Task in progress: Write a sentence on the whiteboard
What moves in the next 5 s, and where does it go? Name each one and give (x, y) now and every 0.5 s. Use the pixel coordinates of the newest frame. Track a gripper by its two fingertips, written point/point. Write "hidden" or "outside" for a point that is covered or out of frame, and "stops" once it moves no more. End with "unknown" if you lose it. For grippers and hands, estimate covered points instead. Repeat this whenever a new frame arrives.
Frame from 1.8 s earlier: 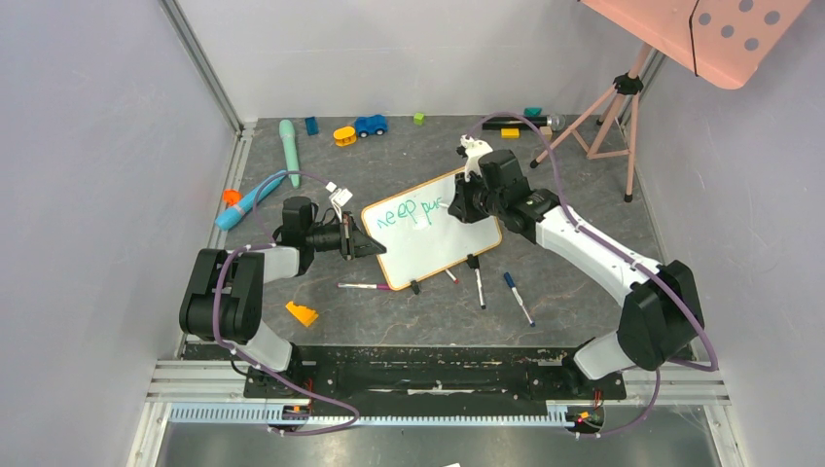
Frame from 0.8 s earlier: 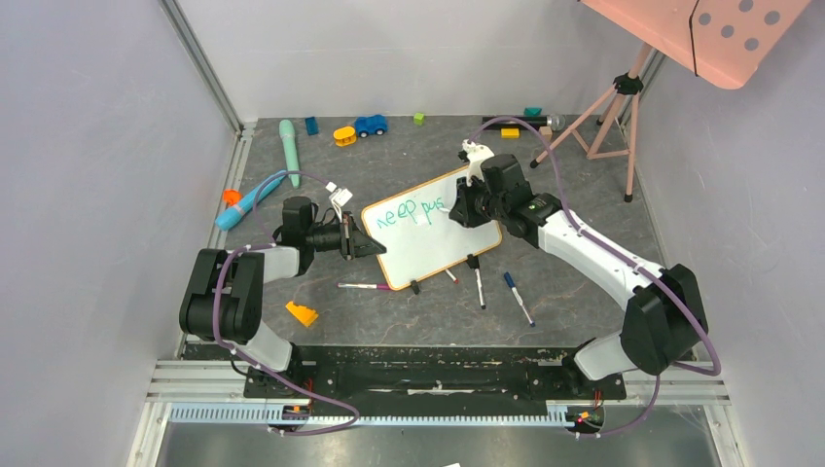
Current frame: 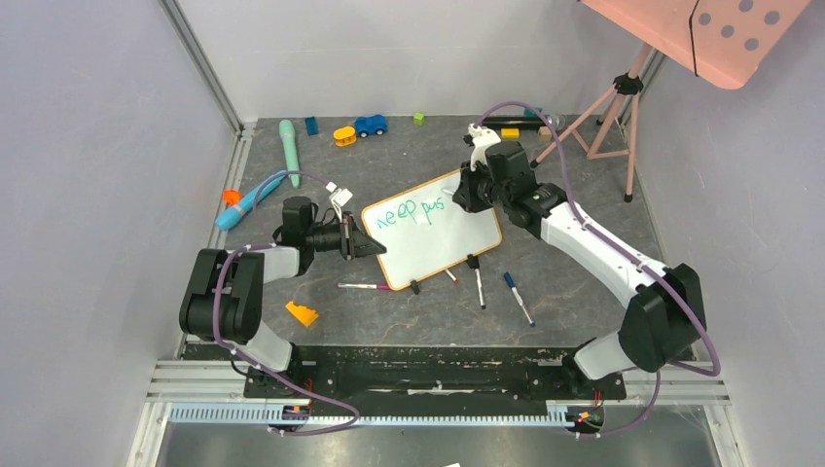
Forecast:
white marker with green ink: (463, 199) (463, 201) (467, 215) (466, 210) (468, 206) (470, 212) (473, 208) (473, 204) stops
robot's right gripper: (457, 196)/(458, 195) (457, 198)/(458, 198) (462, 215)/(463, 215) (459, 206)/(460, 205) (462, 203)/(463, 203) (464, 211)/(465, 210) (467, 207)/(468, 206) (465, 200)/(466, 199) stops

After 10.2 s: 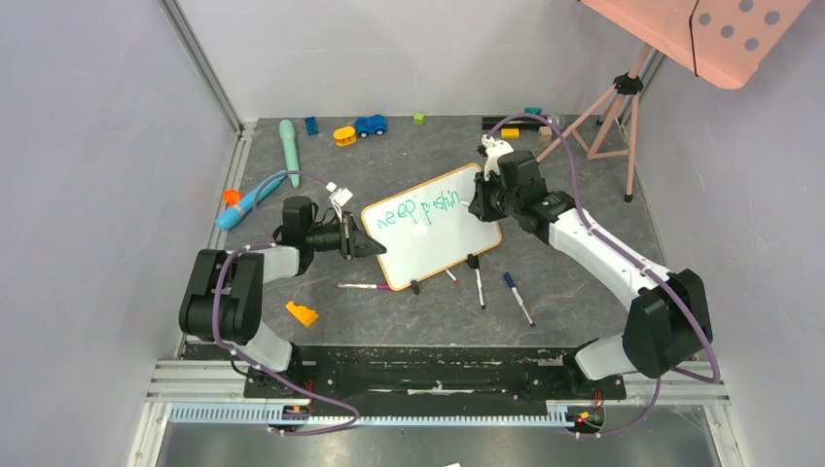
white marker with green ink: (480, 209) (481, 201) (483, 199) (481, 200) (479, 199) (483, 202) (482, 200) (484, 211) (487, 216) (491, 215) (496, 223)
robot's right gripper: (474, 206)/(475, 206) (475, 197)/(476, 196) (477, 196)/(478, 196) (476, 194)/(477, 194) (473, 199)/(474, 199) (477, 200)/(478, 200) (475, 193)/(476, 193) (479, 213)/(481, 212) (474, 211)/(475, 211) (487, 208)/(489, 208) (490, 223)/(491, 222)

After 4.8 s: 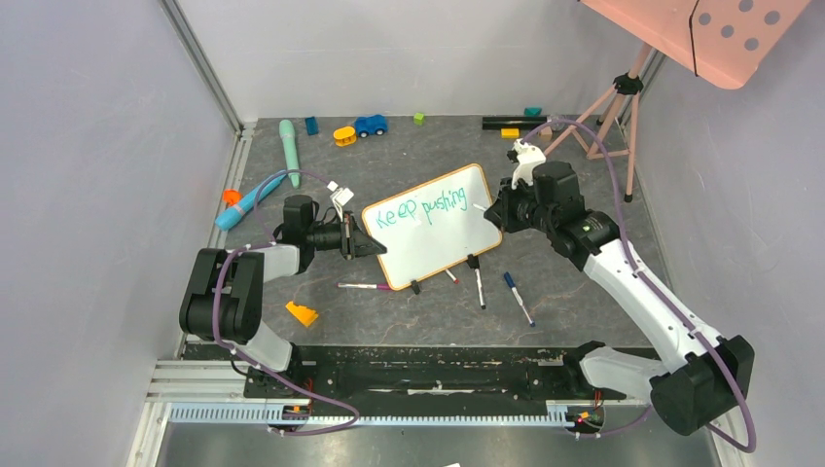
white marker with green ink: (494, 214) (498, 234) (485, 250) (477, 252) (475, 246) (473, 241) (474, 240) (475, 240) (476, 239) (477, 238) (468, 244)
robot's right gripper: (488, 213)/(489, 212) (492, 232)/(493, 232) (478, 251)/(479, 251) (475, 248)/(476, 248) (472, 247)/(473, 246) (467, 239)/(468, 238) (467, 239)/(468, 238) (468, 237)/(469, 237) (470, 235)/(471, 235) (473, 233)/(474, 233) (465, 237)/(467, 237)

